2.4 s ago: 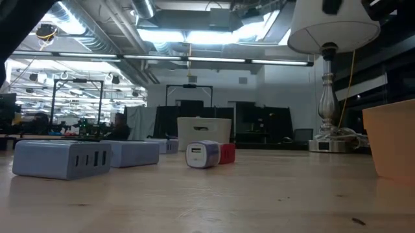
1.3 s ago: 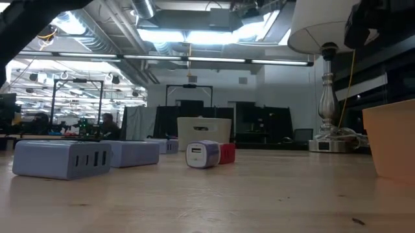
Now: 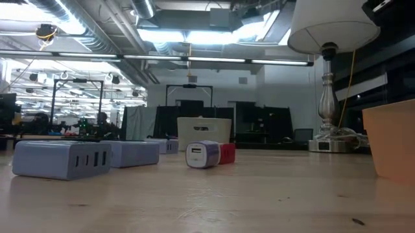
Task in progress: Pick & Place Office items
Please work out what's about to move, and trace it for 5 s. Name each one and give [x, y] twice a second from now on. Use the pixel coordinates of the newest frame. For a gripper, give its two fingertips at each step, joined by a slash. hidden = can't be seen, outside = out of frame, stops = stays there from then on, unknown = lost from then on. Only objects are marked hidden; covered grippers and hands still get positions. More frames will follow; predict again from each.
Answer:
robot's left gripper: outside outside [78, 72]/[51, 38] [68, 132]/[2, 120] [90, 133]/[32, 125] [81, 178]/[21, 191] [73, 171]/[49, 169] outside outside outside outside

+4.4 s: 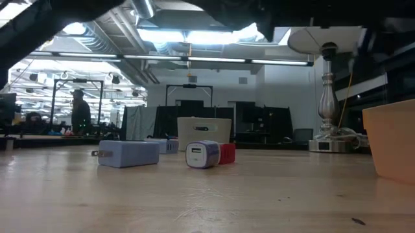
small purple and white charger: [203, 155] [203, 155] [203, 155] [203, 155] [203, 155] [205, 154] [214, 155] [262, 129] [309, 35] hidden hidden
robot's left gripper: outside outside [379, 49]/outside [188, 70]/[223, 66] [189, 122]/[234, 124] [185, 150]/[231, 158] [198, 161]/[225, 166] [263, 151]/[284, 147] [291, 57]/[306, 47] outside outside

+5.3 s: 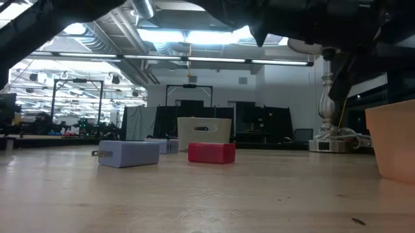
robot's left gripper: outside outside [316, 113]/[353, 92] [247, 62]/[278, 41] [270, 8]/outside outside outside outside [97, 0]/outside [111, 83]/[122, 57] [112, 125]/[126, 116]

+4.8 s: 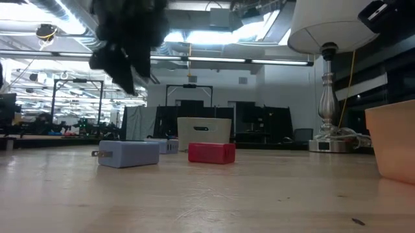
lavender charger with prongs: [128, 154] [128, 154] [128, 154] [128, 154] [128, 151] [263, 9] hidden hidden hidden hidden hidden
robot's left gripper: [131, 95]/[145, 81] [112, 139]/[131, 132] [116, 138]/[141, 129] [110, 171]/[139, 171] [117, 171]/[139, 171] [265, 35]/[279, 4] [352, 10]/outside outside outside [405, 55]/outside [244, 102]/[222, 91]

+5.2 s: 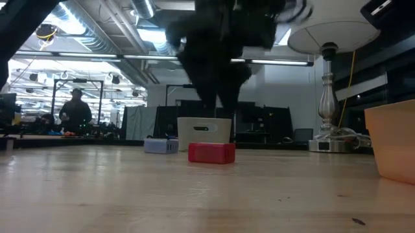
red charger: [211, 153] [211, 153] [211, 153] [213, 151] [308, 83] [402, 16] hidden hidden hidden hidden hidden
robot's left gripper: [230, 117]/[211, 110] [230, 135]/[213, 134] [223, 166]/[206, 169] [215, 178]/[212, 181] [343, 49]/[357, 18] outside outside outside [323, 24]/outside [198, 41]/[194, 27] [156, 102]/[138, 95]

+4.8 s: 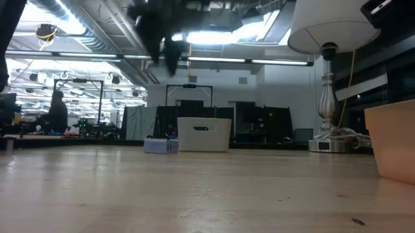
lavender multi-port charger: [161, 146] [161, 146] [161, 146] [161, 146] [151, 147] [96, 148] [85, 148] [85, 148] [84, 147] [81, 142] [82, 142]
white plastic basket: [204, 135] [204, 135] [204, 135] [204, 134] [201, 132] [189, 134] stops
robot's left gripper: [173, 75]/[159, 65] [165, 119]/[148, 115] [167, 132]/[150, 134] [168, 143]/[150, 145] [163, 157]/[145, 159] [152, 158]/[132, 155] [174, 117]/[161, 110] [138, 110]/[104, 103] [96, 139]/[54, 135] [106, 147]/[68, 147] [76, 154]/[44, 152]

